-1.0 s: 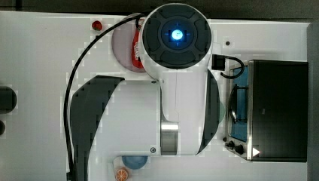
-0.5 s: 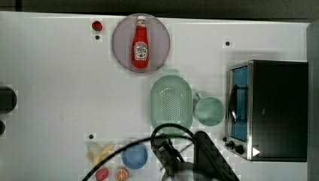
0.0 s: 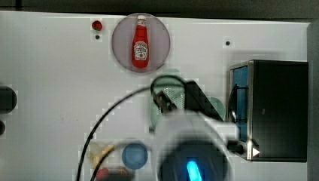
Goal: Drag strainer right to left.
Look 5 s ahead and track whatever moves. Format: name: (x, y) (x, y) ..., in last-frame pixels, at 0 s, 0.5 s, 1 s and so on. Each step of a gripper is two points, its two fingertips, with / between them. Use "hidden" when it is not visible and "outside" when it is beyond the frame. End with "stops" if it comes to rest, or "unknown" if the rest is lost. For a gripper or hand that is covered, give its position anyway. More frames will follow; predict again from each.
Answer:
green oval strainer: (171, 104) (171, 104) (170, 104) (169, 104) (160, 105) (145, 107) (130, 108) (116, 106) (103, 101) (88, 100) (73, 102)
gripper: (185, 129)/(165, 101) (171, 129)/(159, 109) (161, 115)/(157, 95) (155, 112)/(152, 92) (146, 117)/(144, 97) (129, 115)/(129, 95) (114, 119)/(113, 99) (100, 115)/(101, 94) (87, 110)/(89, 90) (74, 109)/(77, 89) (58, 111)/(60, 92)

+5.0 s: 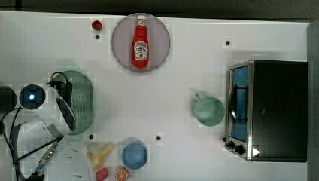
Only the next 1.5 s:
gripper: (58, 112)/(59, 92) (56, 118)/(57, 97) (60, 122)/(56, 99) (91, 110)/(72, 80)

